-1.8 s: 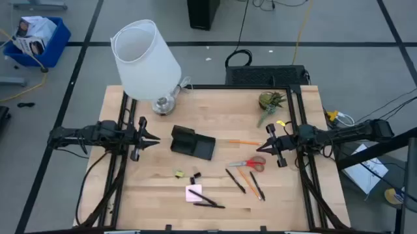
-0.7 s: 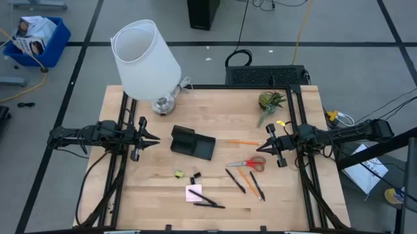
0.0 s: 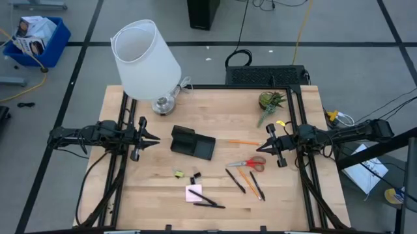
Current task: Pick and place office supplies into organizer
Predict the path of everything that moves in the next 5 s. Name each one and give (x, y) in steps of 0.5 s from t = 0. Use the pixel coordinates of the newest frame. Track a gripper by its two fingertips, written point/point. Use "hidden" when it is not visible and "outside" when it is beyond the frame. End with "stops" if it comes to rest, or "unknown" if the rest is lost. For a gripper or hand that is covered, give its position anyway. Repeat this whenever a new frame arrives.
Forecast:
robot's left gripper: (161, 139)/(160, 142) (161, 139)/(160, 142) (161, 139)/(160, 142) (158, 134)/(157, 137) (158, 132)/(157, 135) (163, 135)/(162, 137) (165, 135)/(164, 138) (164, 152)/(163, 155) (168, 166)/(167, 169) (174, 168)/(172, 177) (178, 168)/(176, 177)
robot's right gripper: (256, 151)/(256, 151) (257, 150)/(257, 150) (255, 147)/(255, 147) (259, 155)/(259, 155) (233, 170)/(233, 170) (208, 179)/(208, 176) (189, 189)/(189, 181) (189, 188)/(189, 181) (198, 181)/(199, 175) (225, 164)/(227, 158) (234, 161)/(235, 156)

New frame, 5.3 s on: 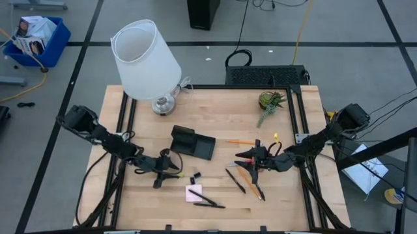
green binder clip: (179, 174) (179, 174) (179, 174) (179, 174) (180, 170) (182, 160) (183, 144) (182, 143) (184, 146) (185, 148) (186, 149)
robot's left gripper: (179, 170)/(178, 178) (184, 174)/(182, 181) (184, 175)/(182, 182) (183, 176)/(182, 180) (185, 174)/(184, 177) (187, 156)/(187, 159) (184, 142)/(185, 146) (183, 142)/(185, 146) (185, 147)/(187, 157) (189, 160)/(187, 172) (187, 165)/(184, 178)

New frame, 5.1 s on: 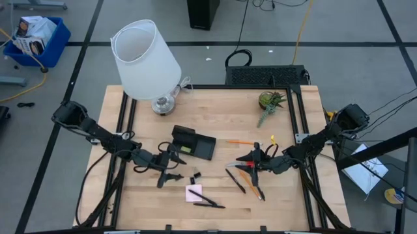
robot's left gripper: (187, 164)/(184, 177) (186, 167)/(183, 180) (181, 170)/(177, 182) (182, 170)/(178, 183) (181, 175)/(175, 187) (181, 175)/(175, 187) (180, 179)/(172, 190) (178, 179)/(169, 189) (181, 177)/(172, 186) (181, 177)/(172, 185) (185, 178)/(175, 185)

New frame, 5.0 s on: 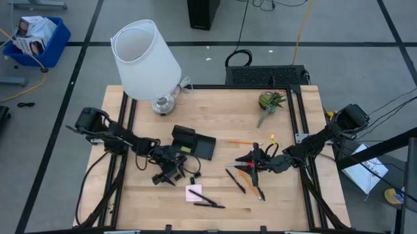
black binder clip: (178, 177) (178, 177) (178, 177) (178, 177) (178, 178) (178, 178) (179, 178) (180, 177) (183, 162) (184, 149) (183, 146)
robot's left gripper: (185, 178)/(175, 185) (182, 178)/(173, 185) (182, 178)/(172, 185) (180, 180)/(175, 184) (182, 180)/(178, 184) (184, 179)/(177, 185) (185, 179)/(181, 184) (186, 176)/(183, 182) (188, 158)/(187, 164) (186, 144)/(186, 150) (185, 140)/(186, 148)

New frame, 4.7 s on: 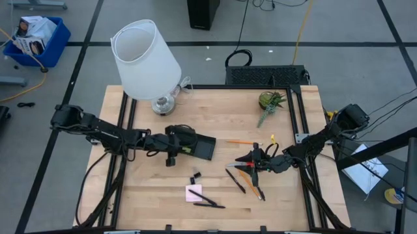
robot's left gripper: (186, 143)/(186, 149) (186, 143)/(186, 151) (188, 165)/(186, 169) (190, 163)/(190, 165) (191, 175)/(191, 177) (197, 178)/(198, 180) (189, 183)/(190, 186) (189, 179)/(190, 188) (191, 178)/(192, 186) stops

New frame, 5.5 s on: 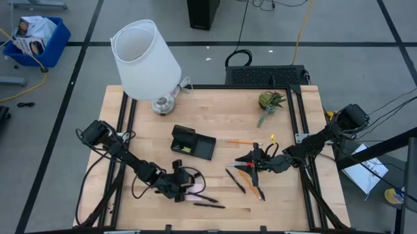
black binder clip: (192, 181) (191, 181) (187, 173) (183, 158) (184, 148) stops
robot's left gripper: (193, 176)/(194, 185) (192, 177)/(193, 184) (187, 172)/(189, 178) (179, 155)/(184, 160) (175, 146)/(180, 150) (175, 144)/(183, 150) (182, 158)/(189, 164) (185, 167)/(191, 169) (190, 173)/(197, 172) (195, 177)/(204, 174) (193, 175)/(202, 172)

